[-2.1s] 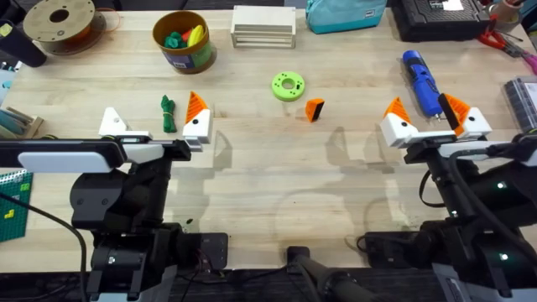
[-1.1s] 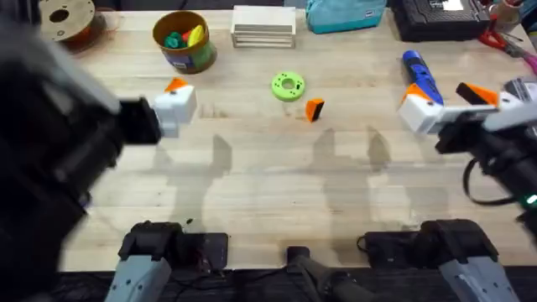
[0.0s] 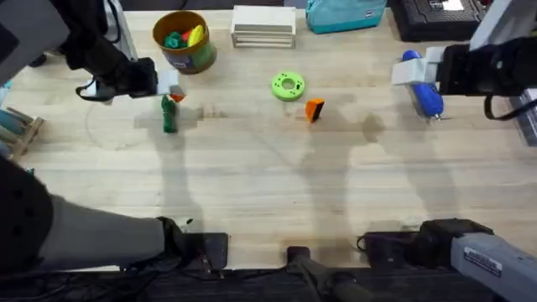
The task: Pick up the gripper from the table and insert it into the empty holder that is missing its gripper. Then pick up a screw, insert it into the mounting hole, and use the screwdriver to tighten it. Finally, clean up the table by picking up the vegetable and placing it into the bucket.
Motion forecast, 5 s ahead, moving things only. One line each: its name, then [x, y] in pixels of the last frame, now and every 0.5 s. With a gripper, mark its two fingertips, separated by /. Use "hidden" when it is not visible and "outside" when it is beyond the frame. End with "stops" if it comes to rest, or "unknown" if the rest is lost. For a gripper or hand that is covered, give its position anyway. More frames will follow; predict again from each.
left gripper: [111, 101]/[178, 102] [144, 112]/[177, 120] [127, 112]/[190, 112] [106, 62]/[197, 66] [115, 41]/[219, 52] [160, 70]/[242, 89] [183, 112]/[250, 133] [186, 102]/[256, 135] [197, 107]/[263, 142] stops

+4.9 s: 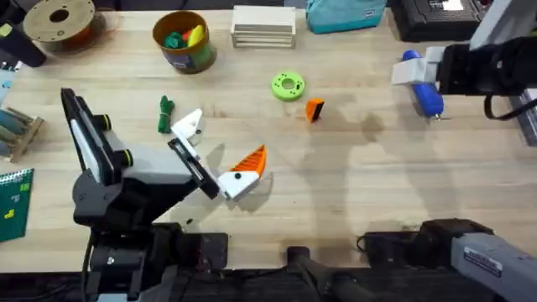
orange gripper finger with black pad: [314, 110] [314, 110] [314, 110] [314, 110] [314, 110] [314, 111] [313, 112] [312, 109] [304, 94] [284, 101] [266, 104]
right gripper: [398, 80]/[448, 80] [378, 91]/[428, 91] [345, 103]/[382, 99] [311, 114]/[336, 106] [293, 115]/[313, 114] [299, 114]/[315, 114] [304, 113]/[317, 113] [308, 108]/[318, 109] [300, 90]/[311, 96] [287, 95]/[297, 104] [273, 99]/[280, 109]

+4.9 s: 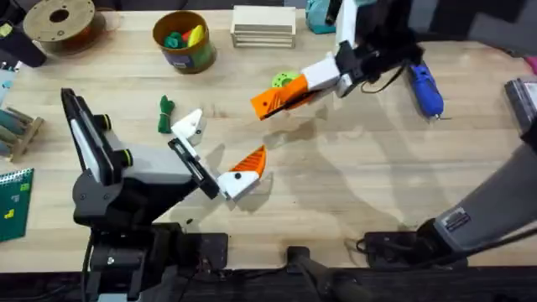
orange gripper finger with black pad: [268, 103] [255, 107] [250, 112] [244, 116] [229, 121] [224, 122] [220, 122] stops
right gripper: [275, 98]/[283, 108] [263, 103]/[270, 114] [257, 107]/[264, 118] [251, 111]/[259, 122] [237, 114]/[245, 125] [230, 115]/[238, 127] [226, 115]/[235, 127] stops

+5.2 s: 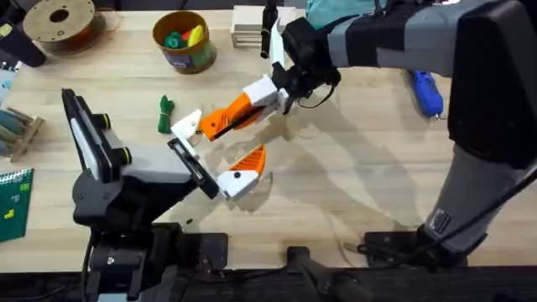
orange gripper finger with black pad: [216, 123] [209, 124] [204, 125] [202, 125] [202, 125] [202, 125] [202, 125] [208, 125] stops
left gripper: [200, 109]/[263, 143] [195, 108]/[260, 141] [194, 107]/[259, 140] [195, 108]/[260, 141] [196, 108]/[261, 141] [197, 108]/[262, 142] [198, 109]/[263, 143] [228, 111]/[265, 147] [234, 112]/[266, 148] stops
right gripper: [223, 117]/[232, 128] [214, 117]/[223, 129] [205, 117]/[215, 130] [201, 117]/[212, 130] [200, 117]/[211, 129] [200, 117]/[210, 128] [199, 117]/[210, 128] [208, 108]/[222, 117] [211, 108]/[226, 117] [214, 111]/[228, 119] [213, 114]/[227, 121]

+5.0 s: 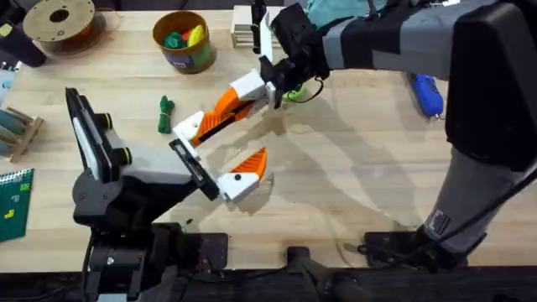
orange gripper finger with black pad: [209, 126] [207, 125] [206, 125] [207, 126] [207, 127] [206, 126] [205, 126] [205, 125] [204, 124] [201, 122] [199, 120]
left gripper: [234, 113]/[265, 147] [232, 112]/[263, 143] [230, 111]/[262, 143] [232, 113]/[264, 144] [232, 114]/[264, 144] [230, 113]/[262, 142] [229, 112]/[261, 140] [229, 112]/[262, 141] [227, 111]/[260, 138] [224, 108]/[258, 135] [221, 106]/[256, 132]
right gripper: [213, 114]/[227, 121] [211, 112]/[225, 119] [209, 112]/[223, 119] [211, 113]/[225, 121] [211, 114]/[225, 122] [206, 116]/[220, 126] [200, 119]/[214, 131] [200, 117]/[217, 132] [227, 106]/[245, 118] [262, 93]/[278, 101] [296, 80]/[311, 84]

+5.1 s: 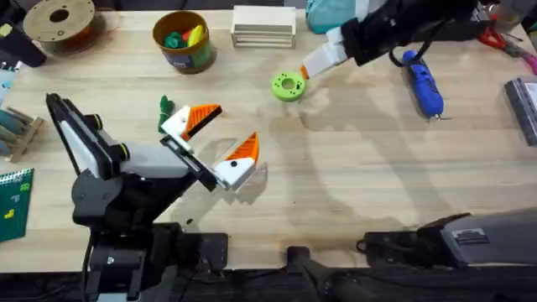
right gripper: [303, 77]/[317, 81] [296, 84]/[308, 86] [288, 91]/[300, 91] [281, 97]/[291, 96] [280, 98]/[290, 96] [280, 99]/[289, 97] [279, 100]/[288, 97] [276, 100]/[285, 97] [274, 101]/[283, 97] stops

